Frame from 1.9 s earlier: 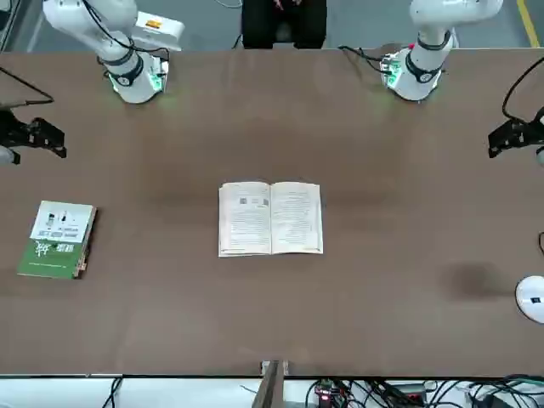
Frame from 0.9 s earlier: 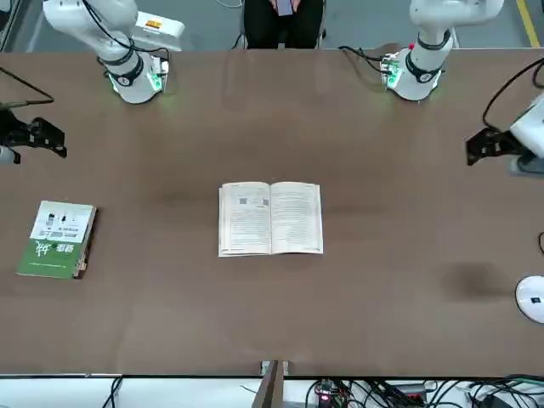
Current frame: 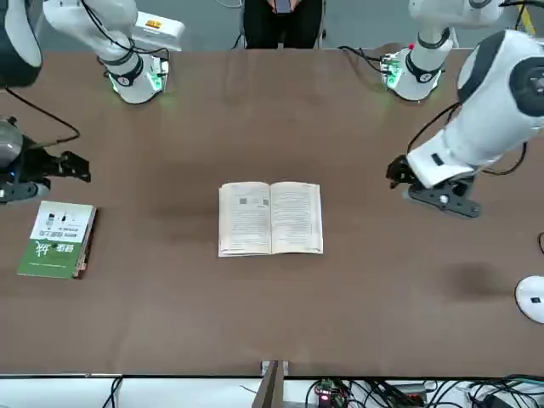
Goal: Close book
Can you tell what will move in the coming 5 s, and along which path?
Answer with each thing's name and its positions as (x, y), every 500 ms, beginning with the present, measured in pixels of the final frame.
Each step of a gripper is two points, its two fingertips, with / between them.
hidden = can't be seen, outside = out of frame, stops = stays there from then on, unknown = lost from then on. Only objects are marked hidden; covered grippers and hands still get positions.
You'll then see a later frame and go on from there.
left gripper: (89, 181)/(89, 175) (110, 202)/(110, 197) (125, 210)/(125, 205) (147, 214)/(147, 210) (169, 216)/(169, 212) (185, 215)/(185, 211) (200, 220)/(200, 216) (217, 226)/(217, 222) (220, 225)/(220, 221) (223, 223)/(223, 220) (226, 223)/(226, 220)
right gripper: (392, 189)/(389, 181) (360, 192)/(357, 184) (331, 204)/(329, 196) (312, 213)/(311, 204) (296, 218)/(295, 210) (286, 221)/(284, 213) (279, 222)/(277, 214) (275, 225)/(274, 216) (275, 229)/(275, 220) (275, 233)/(276, 224) (276, 236)/(277, 227)

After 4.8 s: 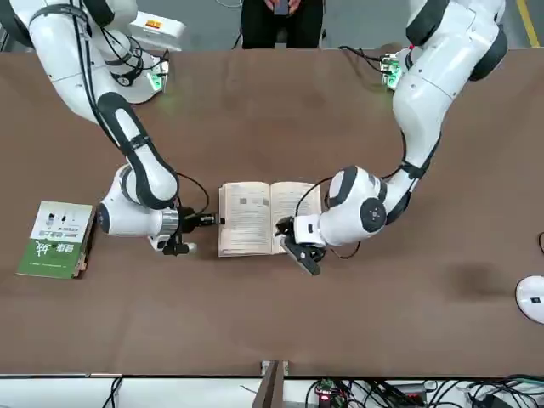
right gripper: (275, 235)/(276, 226) (276, 238)/(278, 229) (277, 239)/(280, 231) (278, 241)/(282, 234) (281, 247)/(284, 240) (281, 250)/(285, 243) (280, 250)/(282, 244) (278, 249)/(279, 245) (278, 249)/(278, 246) (279, 252)/(277, 246) (282, 253)/(280, 247)

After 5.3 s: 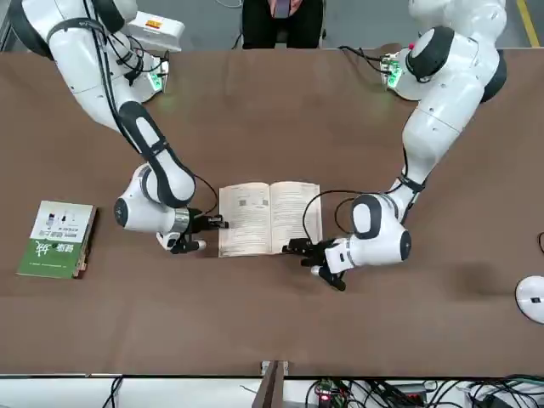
right gripper: (284, 254)/(282, 248) (285, 254)/(282, 246) (286, 253)/(282, 245) (285, 252)/(281, 240) (285, 250)/(281, 237) (286, 249)/(281, 235) (287, 247)/(284, 232) (288, 247)/(285, 231) (289, 244)/(286, 229) (291, 240)/(288, 229) (292, 235)/(290, 227)

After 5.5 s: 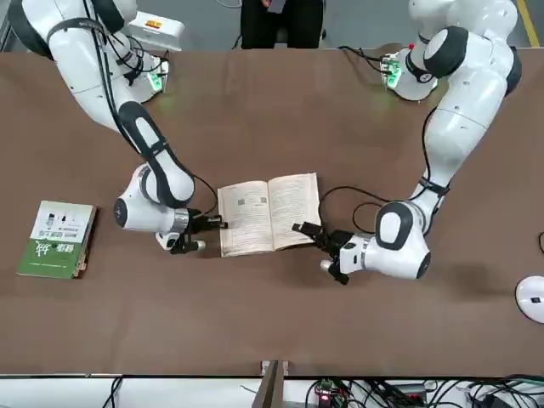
white paperback book: (269, 215) (267, 214) (264, 213) (260, 213) (256, 213) (252, 213) (249, 214) (247, 216) (245, 217) stops
left gripper: (228, 226)/(228, 224) (228, 226)/(228, 224) (228, 226)/(228, 224) (228, 227)/(228, 224) (228, 227)/(228, 224) (228, 228)/(228, 224) (226, 228)/(226, 224) (223, 228)/(222, 223) (219, 228)/(218, 222) (209, 228)/(206, 223) (196, 229)/(192, 223)
right gripper: (293, 231)/(292, 226) (286, 227)/(286, 223) (280, 223)/(280, 220) (273, 220)/(273, 216) (266, 219)/(266, 216) (259, 218)/(259, 215) (255, 218)/(255, 215) (255, 219)/(255, 216) (255, 220)/(255, 217) (263, 223)/(264, 219) (273, 227)/(275, 221)

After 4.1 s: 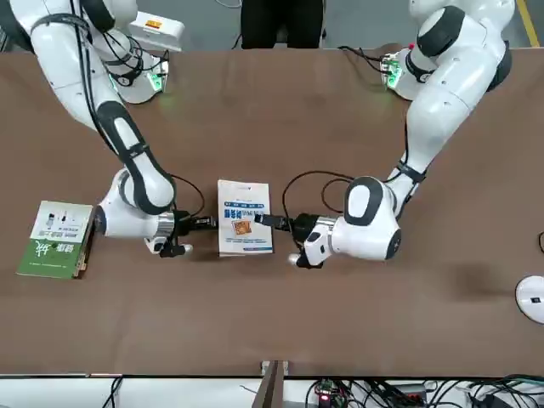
left gripper: (218, 228)/(217, 222) (206, 228)/(203, 223) (194, 229)/(190, 224) (178, 236)/(176, 231) (150, 244)/(149, 238) (124, 253)/(123, 247) (103, 263)/(102, 257) (84, 247)/(84, 240) (65, 232)/(66, 224) (52, 213)/(54, 205) (41, 193)/(43, 185)
right gripper: (255, 220)/(255, 217) (265, 224)/(266, 219) (275, 228)/(277, 222) (292, 236)/(291, 228) (309, 236)/(304, 226) (334, 234)/(330, 224) (357, 233)/(354, 224) (379, 225)/(376, 216) (402, 217)/(398, 208) (417, 207)/(413, 198) (430, 195)/(426, 187)

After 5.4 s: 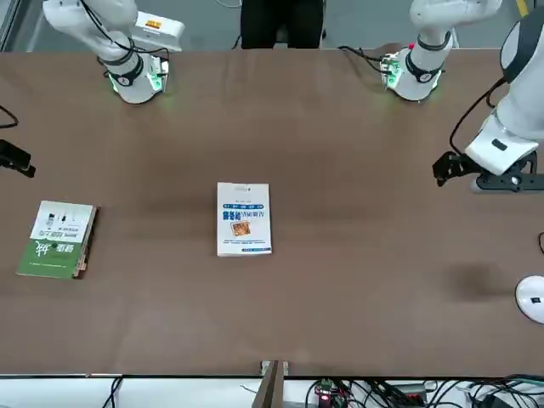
left gripper: (32, 178)/(35, 169) (31, 177)/(34, 169) (36, 177)/(38, 169) (39, 177)/(42, 169) (41, 177)/(44, 168) (42, 178)/(45, 169) stops
right gripper: (440, 186)/(436, 178) (455, 173)/(451, 164) (467, 159)/(464, 151) (477, 148)/(476, 140) (484, 145)/(482, 138) (490, 145)/(488, 138) (490, 145)/(489, 138) (492, 147)/(491, 139) stops

